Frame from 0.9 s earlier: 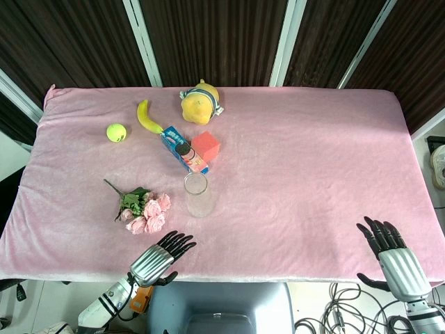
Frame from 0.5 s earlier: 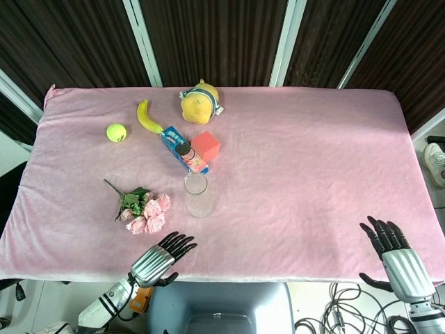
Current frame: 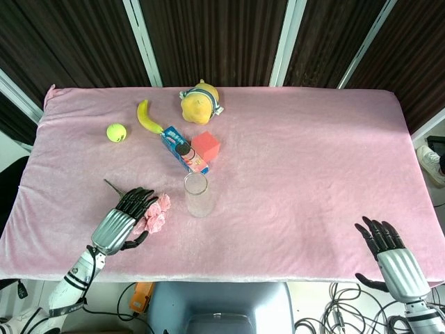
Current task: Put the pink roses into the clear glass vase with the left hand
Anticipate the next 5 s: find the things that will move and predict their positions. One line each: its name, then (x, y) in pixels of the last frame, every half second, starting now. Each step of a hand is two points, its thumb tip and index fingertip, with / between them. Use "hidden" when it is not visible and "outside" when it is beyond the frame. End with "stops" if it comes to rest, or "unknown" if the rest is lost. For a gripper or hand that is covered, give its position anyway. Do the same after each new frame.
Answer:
pink rose bouquet: (143, 209) (143, 209) (141, 209) (128, 218) (123, 214) (107, 200) (118, 170) (153, 156) (172, 165) (183, 176) (194, 176)
left robot hand: (147, 232)/(158, 198) (156, 233)/(172, 200) (152, 233)/(167, 200) (146, 230)/(157, 210) (136, 220)/(146, 200) (118, 181)/(126, 173) (121, 138)/(132, 136) (156, 122)/(166, 121) (180, 136)/(187, 136) (195, 151)/(200, 150) (205, 154)/(212, 138)
right robot hand: (355, 274)/(355, 224) (357, 273)/(358, 223) (360, 275)/(362, 223) (359, 275)/(360, 224) (359, 276)/(359, 225) (357, 277)/(357, 226) (364, 275)/(367, 223) (372, 272)/(379, 219) stops

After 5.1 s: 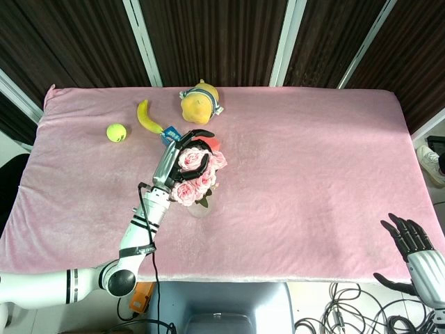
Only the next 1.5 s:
left robot hand: (207, 154)/(214, 135) (216, 166)/(209, 125) (210, 175)/(200, 120) (127, 223)/(128, 179)

